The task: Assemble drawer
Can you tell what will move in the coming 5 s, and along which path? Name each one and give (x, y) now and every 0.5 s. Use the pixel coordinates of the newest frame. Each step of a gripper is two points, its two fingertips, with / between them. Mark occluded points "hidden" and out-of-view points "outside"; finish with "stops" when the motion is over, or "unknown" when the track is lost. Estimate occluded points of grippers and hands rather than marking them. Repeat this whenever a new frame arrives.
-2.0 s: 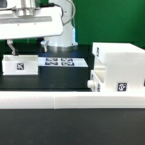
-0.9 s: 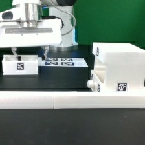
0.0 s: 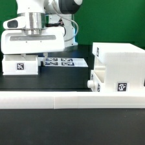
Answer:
white drawer with knob: (20, 65) (21, 65) (36, 64) (44, 60) (43, 60) (54, 61) (68, 61) (73, 62) (77, 64) (78, 65) (78, 67)
gripper: (28, 67)/(41, 66) (35, 67)/(36, 67) (51, 66)/(52, 66) (60, 61)/(61, 61) (57, 60)/(58, 60) (59, 62)/(60, 62) (59, 63)/(59, 63) (66, 63)/(66, 62) (66, 63)/(66, 63) (68, 62)/(68, 62) (69, 64)/(69, 63)

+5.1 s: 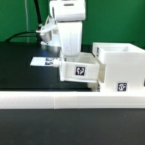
white drawer with knob: (78, 67) (69, 68) (70, 68) (67, 68) (72, 68) (79, 68) (83, 68) (84, 68) (84, 68) (85, 69) (86, 69)
gripper: (69, 64)/(69, 63) (61, 66)/(61, 65) (63, 66)/(63, 65) (59, 66)/(59, 66) (66, 66)/(66, 66) (70, 66)/(69, 66) (72, 66)/(72, 65) (74, 66)/(74, 66) (74, 67)/(74, 66) (75, 67)/(75, 67) (77, 67)/(77, 67)

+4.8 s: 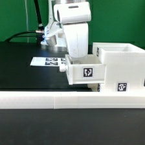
white drawer with knob: (85, 69) (89, 69) (89, 68) (89, 68) (89, 68) (89, 68) (90, 68) (90, 68) (90, 68) (93, 68) (96, 68)
gripper: (76, 67)/(75, 67) (80, 67)/(79, 67) (80, 67)/(80, 67) (82, 70)/(80, 64) (78, 55)/(75, 49) (61, 46)/(60, 41) (60, 68)/(60, 59) (58, 76)/(59, 66) (69, 76)/(69, 66) (70, 76)/(68, 66) (73, 75)/(71, 67)

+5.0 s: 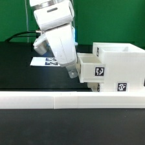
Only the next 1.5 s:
white drawer with knob: (96, 68) (104, 68) (114, 68) (116, 68)
gripper: (73, 75)/(71, 67) (83, 74)/(79, 66) (95, 76)/(89, 68) (74, 74)/(73, 66)

